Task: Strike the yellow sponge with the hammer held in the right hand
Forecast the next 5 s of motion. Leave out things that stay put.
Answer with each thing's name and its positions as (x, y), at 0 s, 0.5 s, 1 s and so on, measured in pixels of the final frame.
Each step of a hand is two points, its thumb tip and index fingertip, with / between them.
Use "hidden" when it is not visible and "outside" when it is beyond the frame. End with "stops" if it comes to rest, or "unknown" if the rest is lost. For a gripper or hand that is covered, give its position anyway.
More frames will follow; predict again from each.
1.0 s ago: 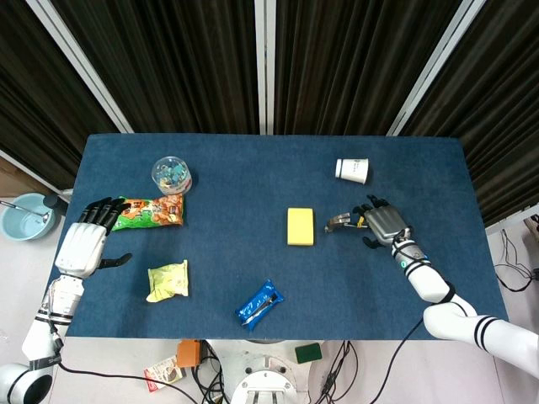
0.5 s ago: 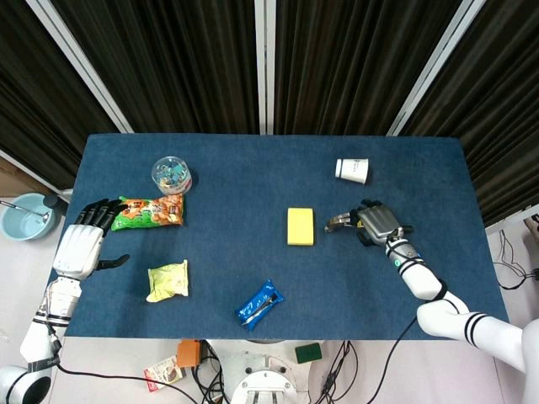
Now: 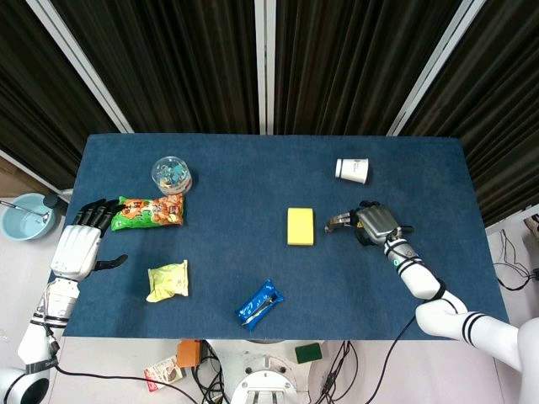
claw hammer with black and yellow handle: (369, 225) (369, 224) (370, 222) (373, 220) (367, 221) (350, 220) (343, 218) (341, 222) (360, 207) (364, 205) (354, 211)
left robot hand: (127, 257)/(125, 206) (127, 257)/(125, 206) (125, 258)/(123, 208) (123, 260)/(120, 210) (122, 262)/(119, 212) (121, 263)/(118, 213) (118, 266)/(114, 216) (119, 266)/(116, 216) (120, 267)/(116, 217) (119, 268)/(115, 218) (115, 268)/(110, 217)
right robot hand: (357, 231)/(352, 218) (358, 229)/(353, 219) (358, 229)/(353, 221) (358, 228)/(354, 221) (354, 229)/(350, 222) (337, 228)/(333, 222) (329, 225)/(326, 219) (328, 228)/(325, 222) (346, 214)/(345, 207) (356, 215)/(358, 190) (352, 226)/(358, 174)

